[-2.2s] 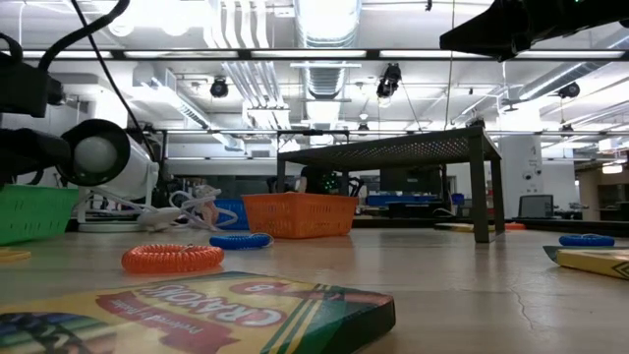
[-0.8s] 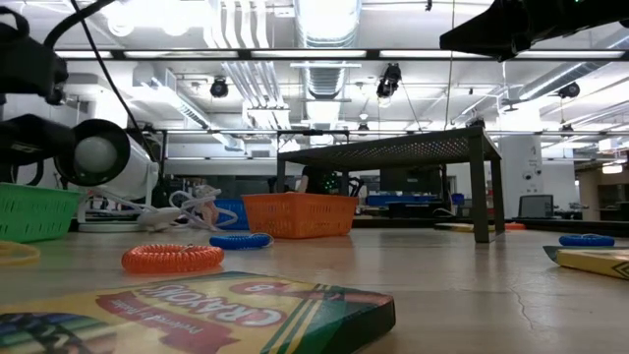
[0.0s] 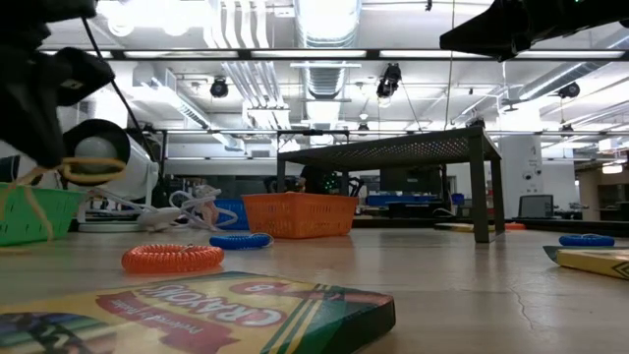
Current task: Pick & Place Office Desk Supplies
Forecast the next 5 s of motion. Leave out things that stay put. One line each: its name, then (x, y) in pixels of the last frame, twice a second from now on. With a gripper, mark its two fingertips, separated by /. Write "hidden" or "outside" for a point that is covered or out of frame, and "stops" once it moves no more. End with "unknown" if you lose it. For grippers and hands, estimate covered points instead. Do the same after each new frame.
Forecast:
tan rubber band: (57, 192) (130, 177) (221, 165) (275, 115) (302, 129) (296, 150) (288, 167) (297, 190) hidden hidden hidden
robot's left gripper: (63, 163)/(63, 163) (135, 153)/(135, 153) (219, 147)/(219, 147) (282, 94)/(282, 94) (298, 110)/(298, 110) (298, 129)/(298, 129) (290, 142)/(290, 142) (298, 189)/(298, 189) (293, 199)/(295, 200) (293, 196)/(298, 198) (285, 175)/(291, 176)

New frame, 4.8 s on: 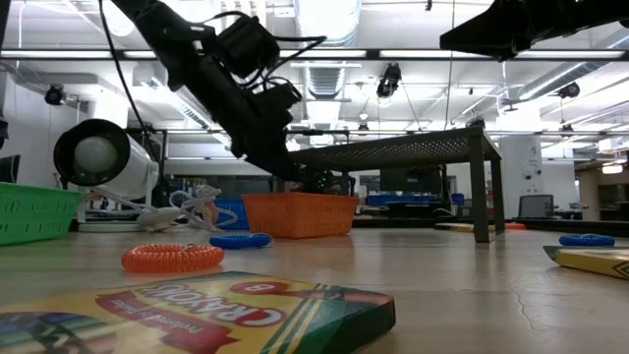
robot's left gripper: (291, 177)/(297, 178) (285, 155)/(290, 154) (252, 119)/(253, 120) (231, 121)/(232, 124) (223, 109)/(224, 111) (212, 93)/(209, 95) (169, 47)/(149, 34) (109, 42)/(50, 10) outside outside outside

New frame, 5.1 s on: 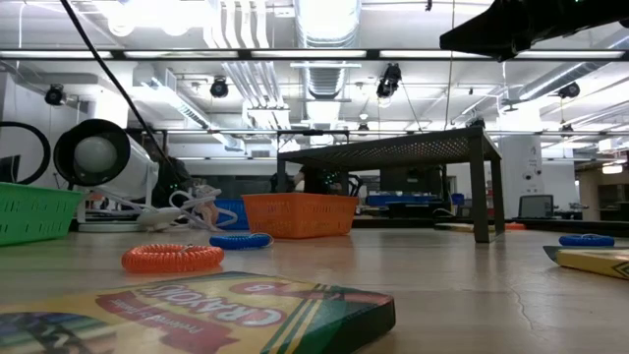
yellow and green crayon box: (187, 319) (187, 319) (188, 319) (192, 318) (196, 318) (199, 318) (204, 317) (229, 316) (236, 315) (222, 309) (201, 252)
robot's left gripper: outside outside outside outside outside outside outside (59, 326)/outside (50, 336)/outside outside outside

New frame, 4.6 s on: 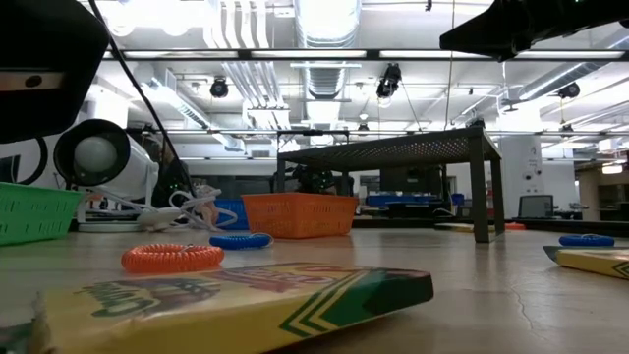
yellow and green crayon box: (218, 308) (196, 238) (189, 149) (177, 122) (197, 72) (209, 88) (157, 105) (68, 111) (30, 101) (4, 103) hidden
robot's left gripper: outside outside (13, 73)/(12, 73) outside outside (185, 33)/(185, 33) (140, 56)/(140, 56) (59, 60)/(59, 60) (11, 44)/(11, 44) outside outside

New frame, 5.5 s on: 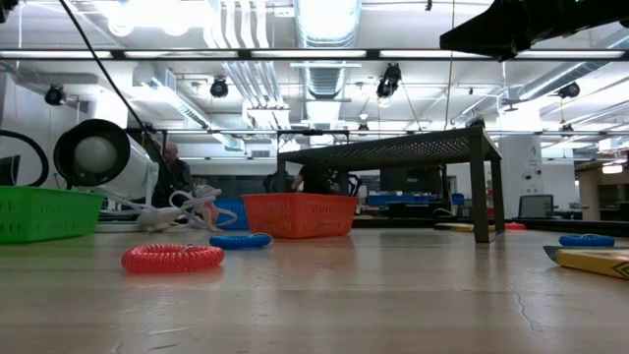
yellow and green crayon box: hidden (13, 101) (21, 118) (21, 134) (9, 141) (5, 147) (5, 150) (4, 160) (3, 171) (3, 178) (3, 178)
robot's left gripper: outside outside (35, 48)/(35, 48) (12, 93)/(12, 93) outside outside outside outside outside (47, 76)/(44, 70) (150, 107)/(156, 101)

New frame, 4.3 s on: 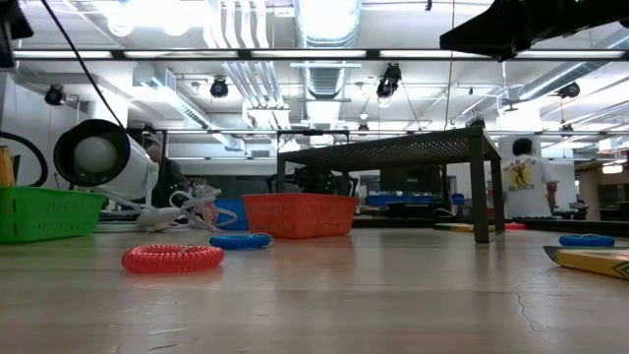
robot's left gripper: (13, 67)/(3, 57) (104, 103)/(111, 98) (203, 89)/(206, 85) (221, 80)/(225, 76) (232, 91)/(231, 90) (241, 89)/(242, 87) (263, 63)/(263, 61) (266, 84)/(269, 82) (272, 70)/(275, 71) stops
robot's right gripper: (438, 44)/(438, 48) (438, 44)/(438, 48) (438, 44)/(438, 48) (438, 44)/(438, 48) (438, 44)/(438, 48) (438, 44)/(438, 48) (438, 44)/(438, 48) (438, 39)/(438, 45) (437, 5)/(435, 17) (441, 10)/(448, 16) (437, 47)/(448, 52)

